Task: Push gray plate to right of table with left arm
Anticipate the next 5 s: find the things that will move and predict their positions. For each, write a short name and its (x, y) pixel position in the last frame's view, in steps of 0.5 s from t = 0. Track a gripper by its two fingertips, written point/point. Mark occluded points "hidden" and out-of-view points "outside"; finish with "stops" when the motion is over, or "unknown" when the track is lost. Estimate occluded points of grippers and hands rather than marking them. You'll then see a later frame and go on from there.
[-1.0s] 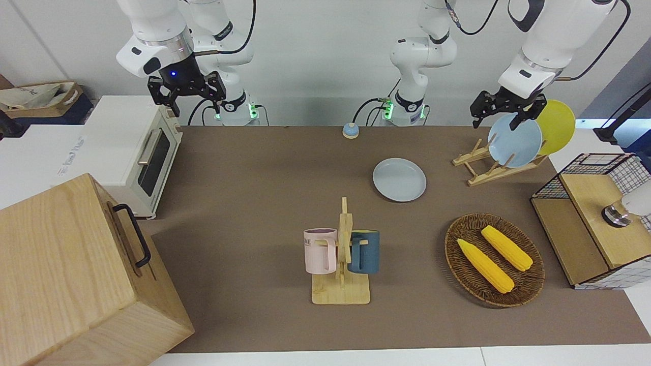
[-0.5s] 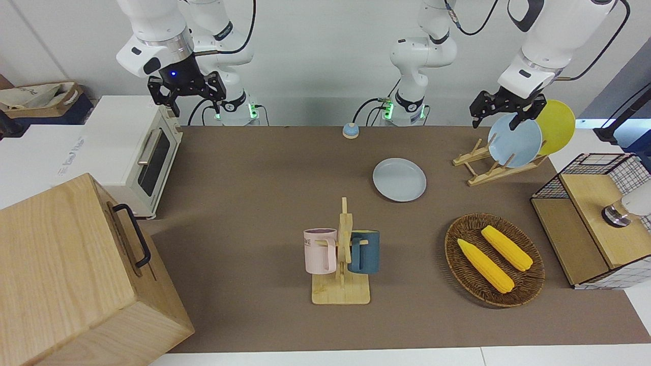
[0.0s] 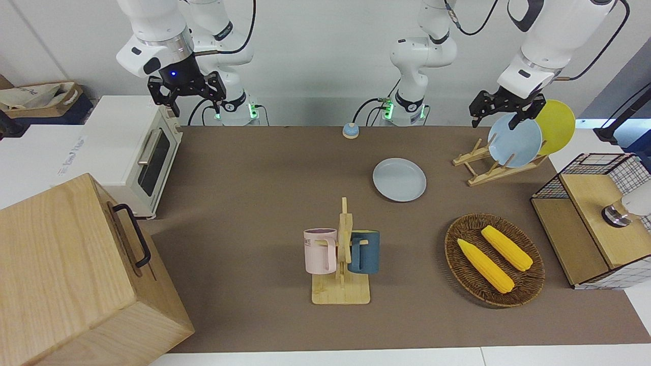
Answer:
gray plate: (400, 180) (400, 180) (400, 180) (400, 180) (400, 180) (400, 180) (400, 180) (397, 180) (393, 179) (347, 181) (306, 184)
robot's left gripper: (475, 125)/(509, 127) (466, 129)/(498, 131) (449, 144)/(477, 146) (428, 153)/(454, 153) (417, 159)/(441, 159) (414, 169)/(437, 168) (412, 176)/(432, 175) (420, 177)/(422, 177) (413, 178)/(414, 178) (368, 180)/(369, 180) (328, 181)/(329, 181)

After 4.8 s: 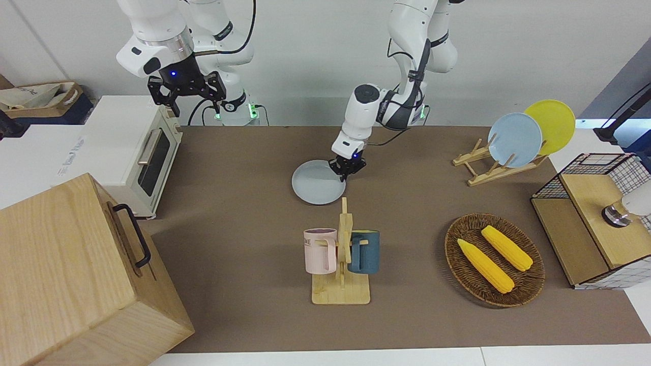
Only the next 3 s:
gray plate: (318, 182) (288, 186) (279, 185) (271, 184) (263, 183) stops
robot's left gripper: (341, 180)/(343, 180) (312, 182)/(313, 182) (289, 178)/(290, 178) (286, 179)/(292, 178) (287, 178)/(310, 175) (339, 173)/(365, 171) (399, 173)/(426, 172)

